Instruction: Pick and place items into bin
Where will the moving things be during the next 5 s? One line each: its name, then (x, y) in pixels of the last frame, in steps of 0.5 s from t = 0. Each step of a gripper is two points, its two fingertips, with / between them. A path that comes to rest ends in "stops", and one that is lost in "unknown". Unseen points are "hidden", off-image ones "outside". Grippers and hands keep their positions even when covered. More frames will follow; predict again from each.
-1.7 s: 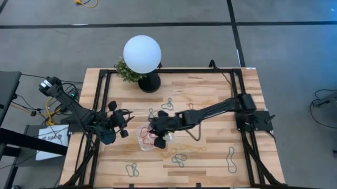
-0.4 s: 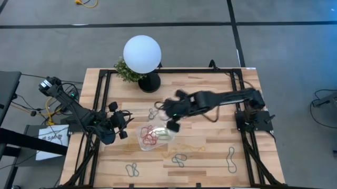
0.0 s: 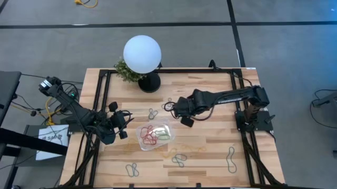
red rubber band 2: hidden hidden hidden hidden hidden hidden (191, 109) hidden hidden (151, 138) (149, 138)
robot's right gripper: (190, 108)/(190, 107) (192, 109)/(192, 109) (187, 115)/(188, 112) (188, 121)/(189, 117) (188, 118)/(188, 115) (189, 116)/(190, 112) (189, 115)/(190, 111) (187, 111)/(187, 111) (160, 114)/(160, 114) (145, 137)/(145, 137) (145, 134)/(145, 134)

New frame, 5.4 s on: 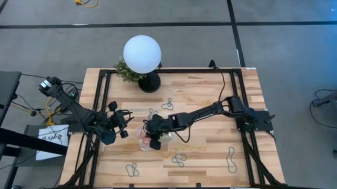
robot's right gripper: (146, 137)/(146, 135) (145, 138)/(145, 133) (183, 133)/(183, 128) (197, 115)/(197, 110) (202, 107)/(204, 104) (203, 110)/(205, 107) (197, 104)/(197, 104) (195, 103)/(196, 102) (205, 109)/(207, 103) (200, 104)/(201, 98) (202, 105)/(203, 100)

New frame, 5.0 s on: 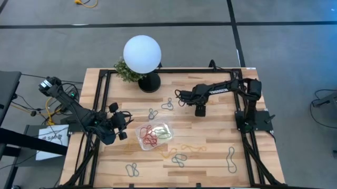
yellow rubber band 1: (207, 104) (207, 104) hidden hidden hidden (157, 134) hidden hidden hidden (160, 131) (160, 131)
robot's left gripper: (133, 115)/(134, 119) (133, 115)/(134, 119) (132, 115)/(134, 119) (132, 115)/(134, 119) (132, 115)/(134, 118) (132, 116)/(134, 120) (130, 133)/(130, 136) (130, 141)/(131, 144) (132, 140)/(133, 144) (133, 147)/(133, 147) (132, 143)/(132, 143)
robot's right gripper: (202, 105)/(203, 100) (201, 108)/(201, 107) (194, 106)/(194, 106) (172, 111)/(172, 111) (158, 132)/(158, 132) (157, 129)/(157, 126) (153, 129)/(153, 125) (153, 129)/(154, 126) (159, 141)/(159, 137) (187, 132)/(188, 127) (203, 133)/(204, 129)

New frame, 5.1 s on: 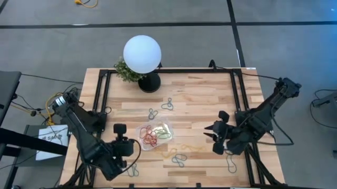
robot's left gripper: (134, 140)/(134, 140) (152, 133)/(152, 133) (156, 131)/(156, 131) (153, 132)/(152, 133) (156, 131)/(156, 134) (163, 137)/(163, 141) stops
robot's right gripper: (204, 133)/(205, 129) (202, 135)/(202, 132) (201, 133)/(201, 130) (201, 133)/(201, 130) (200, 134)/(200, 131) (193, 133)/(194, 130) (185, 130)/(186, 127) (189, 144)/(189, 141) (192, 147)/(193, 144) (189, 149)/(189, 146) (188, 149)/(188, 148)

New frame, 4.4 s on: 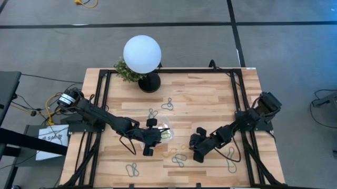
yellow rubber band 3: (193, 148) hidden hidden (168, 143) (156, 136) (155, 136) (155, 135) stops
robot's left gripper: (161, 138)/(161, 142) (161, 138)/(161, 142) (161, 138)/(161, 142) (148, 134)/(147, 139) (143, 128)/(144, 132) (144, 127)/(145, 131) (145, 126)/(145, 131) (145, 128)/(146, 132) (165, 151)/(165, 155) (168, 157)/(167, 161) (168, 154)/(167, 157)
robot's right gripper: (189, 149)/(190, 145) (187, 149)/(187, 146) (183, 145)/(183, 144) (166, 132)/(166, 132) (155, 127)/(155, 127) (152, 131)/(152, 131) (151, 133)/(152, 130) (158, 139)/(158, 135) (188, 146)/(188, 142) (196, 145)/(197, 142) (200, 159)/(199, 154)

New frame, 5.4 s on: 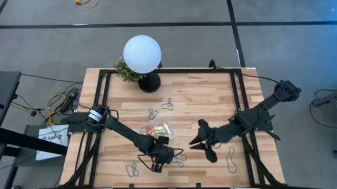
yellow rubber band 4: (166, 152) hidden hidden hidden hidden hidden hidden hidden hidden hidden (158, 134)
robot's left gripper: (166, 155)/(165, 159) (165, 153)/(164, 157) (164, 154)/(163, 154) (154, 145)/(154, 145) (156, 136)/(156, 136) (158, 139)/(158, 139) (153, 138)/(153, 138) (153, 137)/(153, 138) (154, 135)/(153, 138) (150, 140)/(148, 145) (138, 152)/(137, 158)

